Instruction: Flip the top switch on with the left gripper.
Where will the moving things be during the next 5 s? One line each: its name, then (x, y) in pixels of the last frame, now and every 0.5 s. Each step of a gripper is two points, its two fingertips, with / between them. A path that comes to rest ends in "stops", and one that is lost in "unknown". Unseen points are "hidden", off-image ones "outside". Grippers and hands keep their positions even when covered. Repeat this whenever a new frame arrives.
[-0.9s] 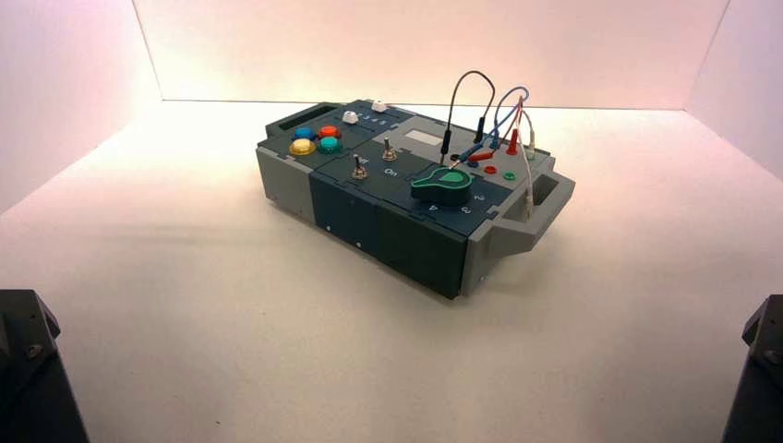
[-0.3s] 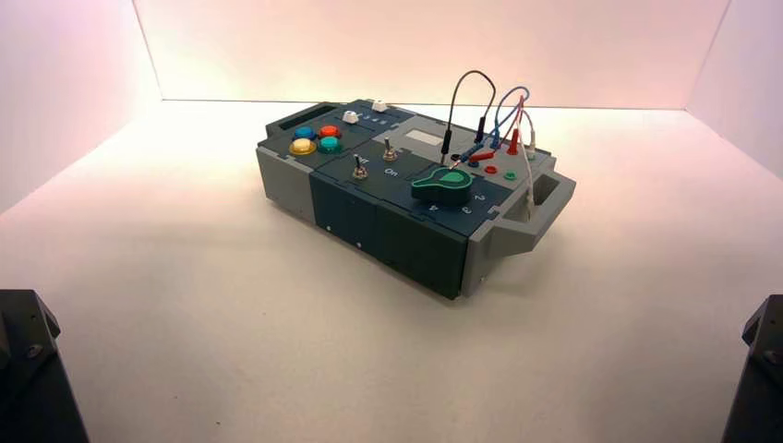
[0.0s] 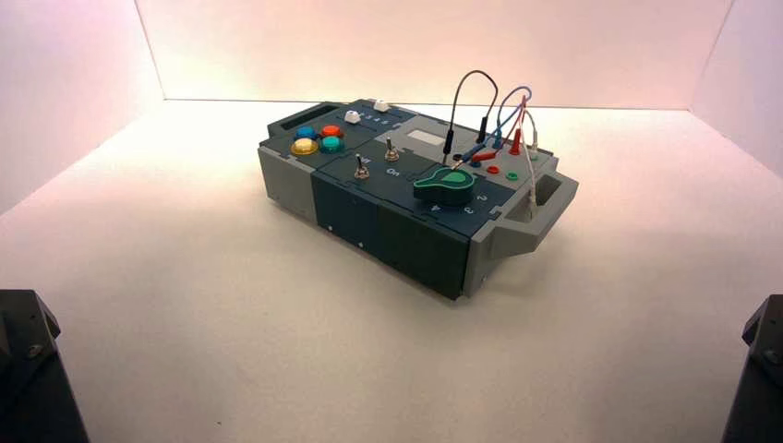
robot's left gripper: outside (222, 7)/(222, 7) (281, 45)/(296, 47) (326, 51)/(327, 51) (369, 82)/(370, 83) (373, 108)/(374, 108) (373, 108)/(373, 108) (375, 117)/(375, 117) (381, 130)/(381, 130) (384, 130)/(384, 130) (376, 134)/(376, 134)
robot's right gripper: outside (659, 73)/(661, 73) (577, 100)/(659, 97) (569, 131)/(633, 128) (538, 167)/(609, 159) (527, 176)/(594, 166) (533, 191)/(601, 180) (536, 189)/(592, 179) stops

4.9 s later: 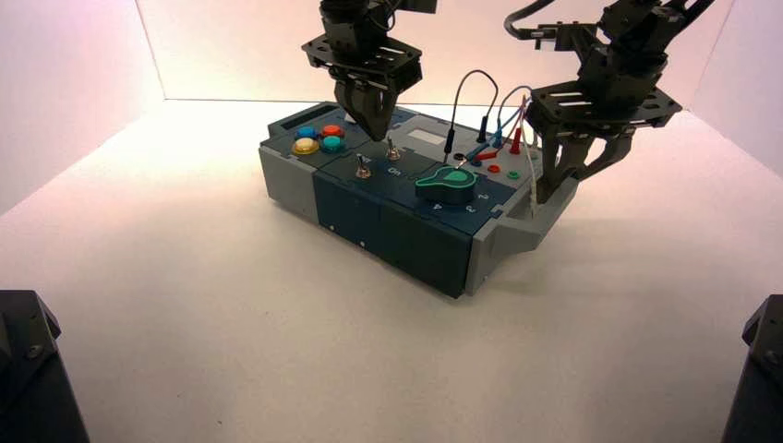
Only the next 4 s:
robot's left gripper: (379, 134)/(379, 134) (380, 138)/(381, 138) (384, 145)/(385, 145) (386, 145)/(386, 145) (402, 139)/(402, 140) (401, 138)/(402, 138) (407, 127)/(407, 127) (393, 112)/(394, 112) (371, 105)/(371, 105)
robot's right gripper: (540, 190)/(587, 182) (540, 191)/(587, 183) (540, 192)/(587, 184) (540, 192)/(587, 184) (540, 192)/(587, 184) (540, 193)/(587, 185) (540, 192)/(587, 184) (545, 189)/(594, 181) (555, 154)/(604, 148)

